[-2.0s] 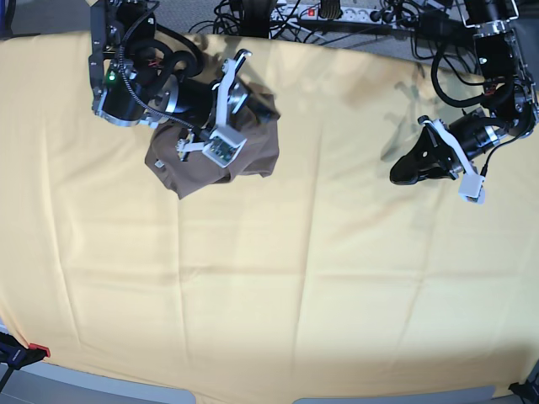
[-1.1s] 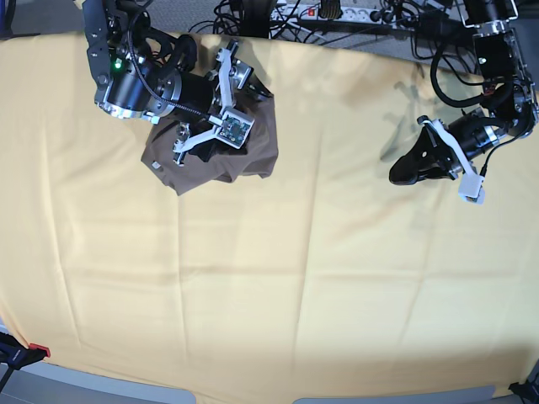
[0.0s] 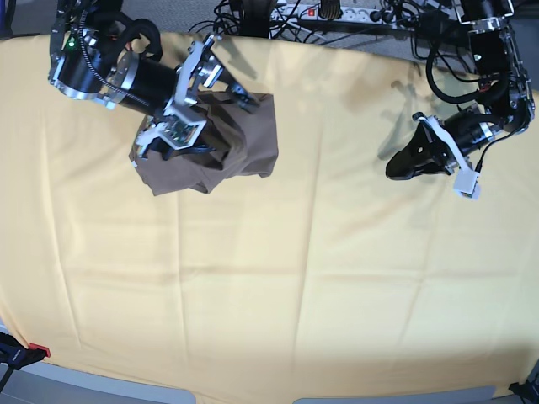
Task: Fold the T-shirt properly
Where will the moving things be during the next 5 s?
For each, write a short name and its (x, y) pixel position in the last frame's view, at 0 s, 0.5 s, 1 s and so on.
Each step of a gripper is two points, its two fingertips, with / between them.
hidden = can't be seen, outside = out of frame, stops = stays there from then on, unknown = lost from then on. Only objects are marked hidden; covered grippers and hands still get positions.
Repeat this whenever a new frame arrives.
brown T-shirt: (209, 140) (209, 140) (209, 140) (209, 140) (209, 140) (209, 140) (209, 140) (211, 137) (232, 131) stops
robot's left gripper: (394, 179)/(393, 179) (394, 177)/(393, 177) (394, 177)/(393, 177) (393, 171)/(393, 171) (393, 171)/(393, 171) (393, 170)/(392, 170) (393, 170)/(392, 170) (393, 169)/(392, 169) (389, 156)/(389, 156) (387, 159)/(387, 159) (391, 172)/(391, 171)
robot's right gripper: (260, 103)/(234, 143) (285, 78)/(263, 120) (297, 114)/(272, 159) (205, 160)/(171, 193) (195, 144)/(170, 169) (216, 133)/(193, 158) (206, 152)/(204, 154) (281, 156)/(279, 159) (317, 168)/(316, 170) (344, 180)/(321, 234) (257, 120)/(231, 167)

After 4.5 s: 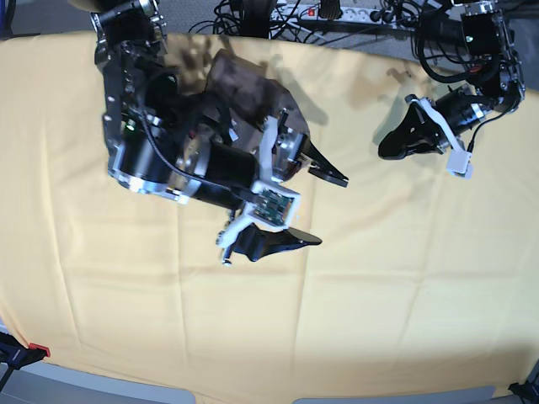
robot's left gripper: (387, 159)/(387, 159) (391, 172)/(391, 171) (310, 139)/(309, 139) (244, 88)/(240, 50) (238, 90)/(234, 56) (241, 80)/(241, 79) (269, 110)/(269, 109) (319, 119)/(319, 119) (334, 131)/(329, 124) (330, 168)/(310, 139) (308, 188)/(291, 161)
robot's right gripper: (344, 180)/(321, 234) (257, 120)/(231, 167) (195, 145)/(161, 181) (177, 156)/(141, 188) stops

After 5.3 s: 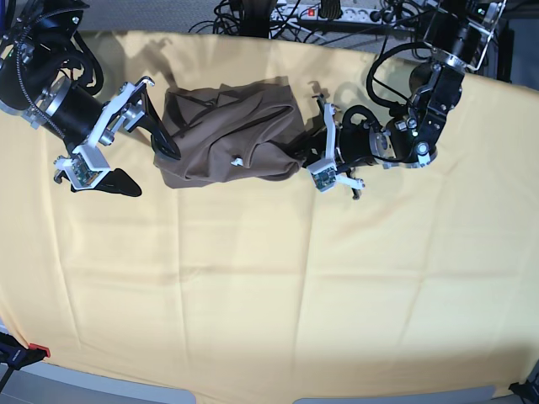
brown T-shirt: (230, 135) (234, 138) (238, 141) stops
robot's left gripper: (291, 166)/(290, 165) (301, 205)/(300, 203) (305, 202)/(304, 200) (320, 215)/(304, 189) (303, 192)/(291, 156) (287, 181)/(279, 146) (286, 203)/(278, 178) (276, 190)/(276, 189) (294, 187)/(292, 182) (281, 191)/(273, 164) (267, 171)/(267, 169)
robot's right gripper: (178, 157)/(143, 190) (185, 147)/(154, 178) (216, 155)/(215, 156) (216, 151)/(215, 152) (215, 146)/(213, 148) stops

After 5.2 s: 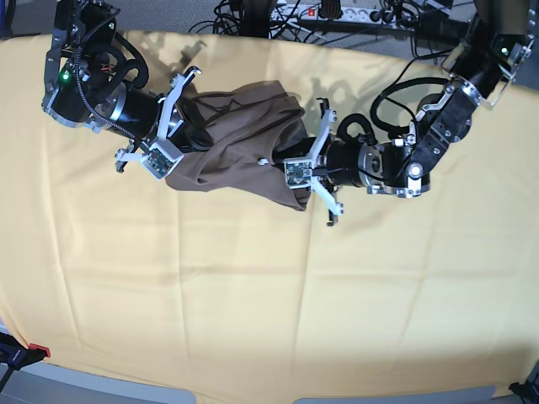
brown T-shirt: (241, 143) (246, 143) (252, 144) (252, 141) (246, 140) (244, 140) (244, 140) (242, 137) (239, 132) (237, 145) (238, 146)
robot's left gripper: (276, 171)/(275, 169) (305, 172)/(305, 170) (327, 170)/(327, 169) (315, 142)/(315, 140) (318, 174)/(314, 151) (304, 162)/(303, 135) (265, 105)/(265, 79) (272, 95)/(272, 94) (287, 139)/(287, 139) (266, 203)/(265, 202) (292, 193)/(292, 193)
robot's right gripper: (213, 145)/(212, 146) (213, 145)/(212, 146) (216, 126)/(215, 127) (204, 131)/(203, 132) (204, 107)/(203, 108) (197, 190)/(196, 191) (212, 204)/(211, 205) (214, 185)/(214, 186) (200, 142)/(199, 143) (199, 112)/(198, 113) (160, 142)/(159, 143)

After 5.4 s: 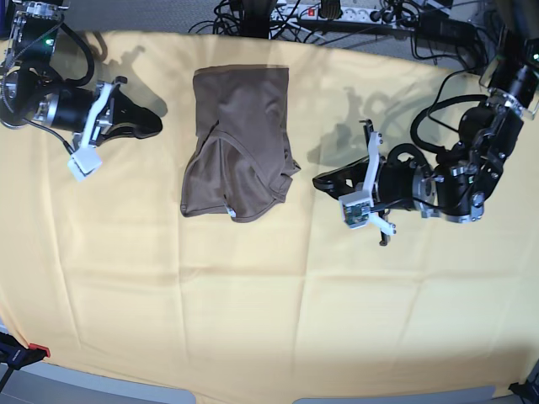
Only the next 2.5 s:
robot's left gripper: (318, 189)/(318, 188) (355, 152)/(355, 152) (388, 70)/(388, 70) outside outside (362, 7)/(362, 7)
robot's right gripper: (159, 129)/(158, 130) (107, 122)/(106, 123) (85, 47)/(84, 47) outside outside outside

